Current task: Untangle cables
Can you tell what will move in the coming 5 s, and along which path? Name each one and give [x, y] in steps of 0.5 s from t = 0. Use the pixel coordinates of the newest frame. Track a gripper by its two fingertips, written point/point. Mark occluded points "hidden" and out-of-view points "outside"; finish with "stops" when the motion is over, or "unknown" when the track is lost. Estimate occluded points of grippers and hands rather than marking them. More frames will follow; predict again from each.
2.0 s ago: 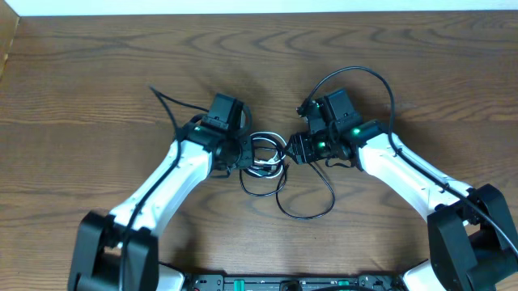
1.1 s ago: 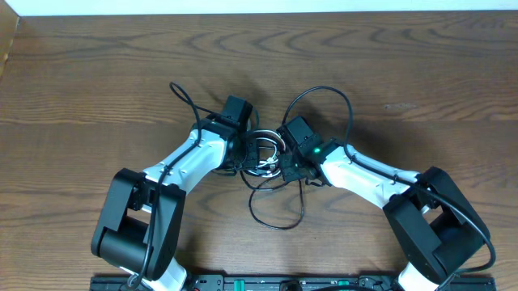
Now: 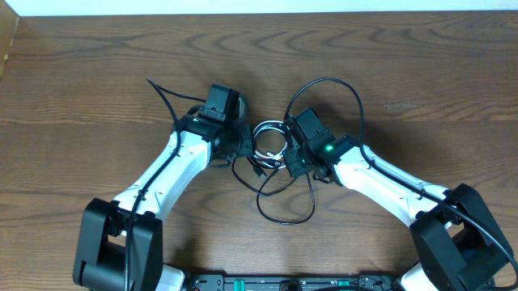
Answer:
white cable: [270, 145] [283, 142] [298, 139] [306, 137] [310, 137] [310, 137] [310, 138] [318, 138] [320, 138] [320, 138] [312, 138]
black cable: [269, 167] [282, 165] [293, 161] [300, 160] [304, 160] [303, 161] [309, 163] [321, 165] [323, 165] [321, 165] [317, 163]
black cable: [282, 179] [295, 177] [306, 174] [311, 173] [314, 172] [315, 173] [316, 173] [331, 172] [333, 173] [330, 174] [325, 171]
robot's left gripper: [240, 147]/[256, 145] [234, 165]/[249, 163] [210, 175]/[226, 172] [245, 176]/[260, 172] [260, 177]/[278, 175] [236, 185]/[255, 183] [235, 185]/[254, 183] [230, 188]/[250, 186] [261, 135]/[287, 132] [281, 144]/[307, 144] [271, 145]/[289, 146]
robot's right gripper: [293, 157]/[293, 157] [312, 155]/[312, 155] [330, 153]/[330, 153] [331, 153]/[331, 153] [335, 152]/[335, 152] [319, 158]/[340, 155] [335, 174]/[359, 173] [363, 154]/[391, 154] [341, 158]/[370, 157] [334, 169]/[358, 167] [339, 172]/[360, 171]

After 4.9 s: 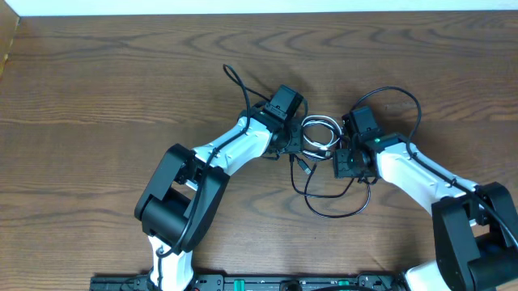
white cable: [321, 138] [279, 137] [277, 144] [280, 151] [287, 154] [299, 156] [308, 160] [308, 162] [309, 162] [308, 161] [302, 157]
black cable: [321, 165] [302, 155] [303, 154] [310, 156] [314, 171] [318, 187] [323, 193] [323, 194] [323, 194] [321, 192] [316, 185]
black cable: [329, 174] [310, 161] [312, 157] [322, 159] [331, 168] [342, 179] [350, 187] [350, 189] [350, 189] [349, 188] [342, 183]
robot's left gripper: [281, 144]/[299, 144] [228, 148]/[245, 147] [244, 156]/[257, 158] [252, 163]/[255, 163] [258, 150]/[260, 151] [282, 151]/[285, 152] [294, 153]/[296, 154] [298, 156]/[301, 157] stops
robot's right gripper: [337, 170]/[359, 170] [352, 164]/[373, 166] [363, 148]/[389, 149] [373, 144]/[403, 147] [359, 148]/[388, 149] [321, 155]/[334, 150] [308, 154]/[315, 155] [298, 154]/[302, 157] [302, 155]/[306, 159] [297, 152]/[301, 155] [287, 150]/[291, 153]

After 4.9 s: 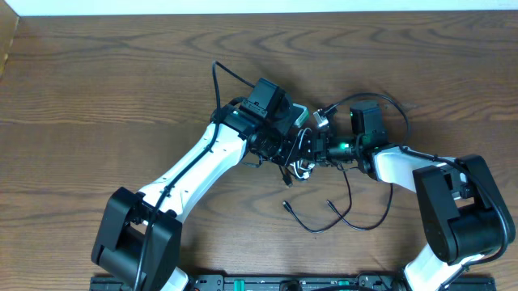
white cable: [302, 157] [301, 159] [298, 161] [293, 165] [292, 170] [297, 167] [304, 163] [316, 160] [330, 157] [345, 154] [348, 152]
black cable: [316, 185] [316, 187] [315, 187] [310, 191] [304, 198] [305, 196] [307, 195] [311, 191] [320, 186] [332, 181] [332, 181]
black cable: [342, 183] [342, 184] [341, 185] [337, 187] [334, 191] [340, 193] [345, 194] [348, 192] [353, 190] [360, 188] [358, 188]
robot's left gripper: [298, 156]/[300, 157] [298, 156]/[300, 157] [295, 156]/[298, 157] [291, 156]/[294, 157] [295, 158]/[298, 159] [279, 161]/[282, 162] [279, 157]/[281, 158] [285, 158]/[288, 159] [290, 161]/[293, 162] [291, 162]/[294, 163] [292, 148]/[309, 154]
robot's right gripper: [287, 150]/[292, 153] [293, 158]/[296, 159] [284, 163]/[288, 161] [270, 170]/[273, 166] [270, 175]/[270, 175] [287, 166]/[287, 166] [315, 155]/[315, 155] [327, 151]/[327, 151] [368, 134]/[368, 134] [389, 144]/[389, 144] [375, 145]/[375, 145]

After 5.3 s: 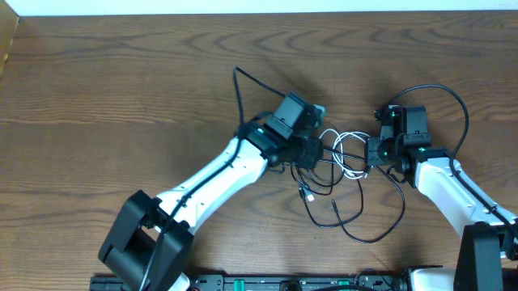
robot's left gripper: [310, 150]/[324, 156] [309, 165]/[322, 171] [294, 165]/[307, 170] [298, 162]/[311, 166] [310, 172]/[320, 175] [297, 171]/[307, 172] [295, 174]/[304, 175] [293, 176]/[303, 176] [301, 176]/[305, 176] [302, 175]/[310, 175] [312, 177]/[313, 177]

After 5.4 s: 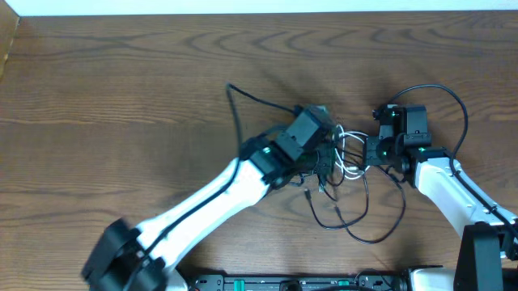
white cable: [350, 153] [339, 157] [335, 159] [331, 161] [327, 162] [323, 157] [327, 154] [334, 151] [344, 154] [360, 161] [343, 157]
black cable: [338, 183] [326, 185] [320, 185] [318, 186] [318, 185] [316, 183] [317, 182] [308, 180] [309, 174] [329, 176] [318, 184]
black cable: [361, 187] [345, 191] [335, 191] [333, 191] [332, 191] [331, 190] [332, 189] [324, 184] [322, 179] [336, 181] [328, 188]
robot's left gripper: [329, 155]/[331, 155] [329, 151]/[330, 151] [317, 143]/[318, 143] [315, 147]/[316, 147] [314, 148]/[315, 148] [305, 142]/[307, 142] [305, 144]/[306, 144] [268, 160]/[269, 160] [220, 155]/[233, 150] [238, 160]/[260, 155] [262, 172]/[285, 171]
robot's right gripper: [367, 144]/[367, 144] [331, 146]/[331, 146] [352, 145]/[373, 143] [334, 146]/[354, 138] [319, 146]/[336, 136] [306, 148]/[318, 143] [322, 145]/[322, 145] [356, 144]/[356, 144] [374, 144]/[379, 144] [336, 143]/[372, 137] [312, 151]/[341, 138]

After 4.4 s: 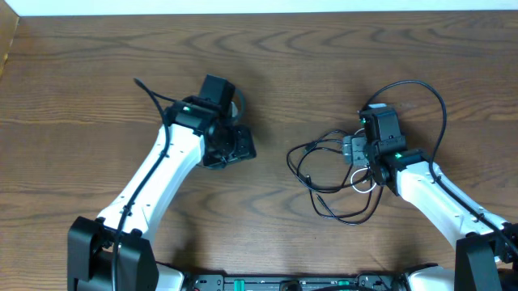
white cable: [364, 162] [342, 158] [343, 155] [343, 155] [343, 154] [343, 154] [336, 158] [302, 162] [300, 163] [305, 163] [315, 163]
black cable: [332, 174] [317, 184] [319, 184] [321, 184] [322, 184] [323, 184] [320, 190] [280, 179] [279, 183] [284, 182] [291, 176]
black cable: [338, 179] [328, 188] [329, 188] [329, 187] [329, 187] [329, 187] [332, 195] [294, 192] [293, 194] [295, 194] [299, 191]
robot's left gripper: [233, 159]/[255, 153] [259, 170]/[282, 169] [262, 183]/[285, 185] [261, 181]/[285, 183] [272, 193]/[295, 195] [277, 197]/[298, 197] [271, 183]/[273, 183] [235, 146]/[237, 146] [232, 163]/[234, 163] [245, 155]/[247, 155] [252, 143]/[257, 143]
robot's right gripper: [347, 143]/[383, 140] [312, 152]/[341, 139] [344, 146]/[382, 145] [349, 138]/[387, 141] [348, 138]/[386, 142] [348, 138]/[386, 142] [344, 134]/[381, 138] [346, 138]/[383, 141] [350, 138]/[388, 141] stops

